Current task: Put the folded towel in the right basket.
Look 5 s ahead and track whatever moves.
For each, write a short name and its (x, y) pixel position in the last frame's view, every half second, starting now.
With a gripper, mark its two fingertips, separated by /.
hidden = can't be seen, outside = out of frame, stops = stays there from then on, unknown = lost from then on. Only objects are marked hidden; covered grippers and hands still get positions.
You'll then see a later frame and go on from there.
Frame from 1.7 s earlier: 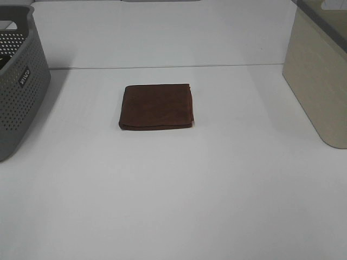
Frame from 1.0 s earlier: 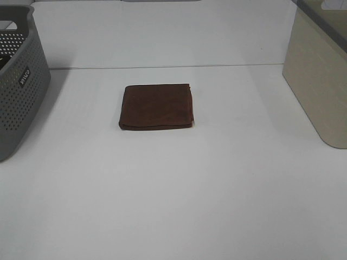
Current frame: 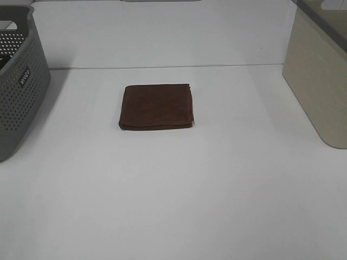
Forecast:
black robot gripper: outside outside outside outside outside outside outside (217, 9)/(249, 9) (207, 39)/(236, 41) (197, 79)/(220, 87) (188, 94)/(208, 104)

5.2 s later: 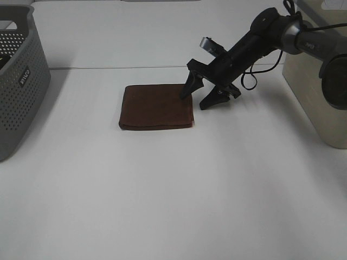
folded brown towel: (157, 107) (157, 106) (157, 106) (196, 51) hidden hidden hidden hidden hidden hidden hidden
black robot gripper: (182, 99)/(202, 109) (179, 100)/(191, 106) (176, 102)/(179, 103) (199, 37)/(202, 39) outside outside outside outside outside outside outside

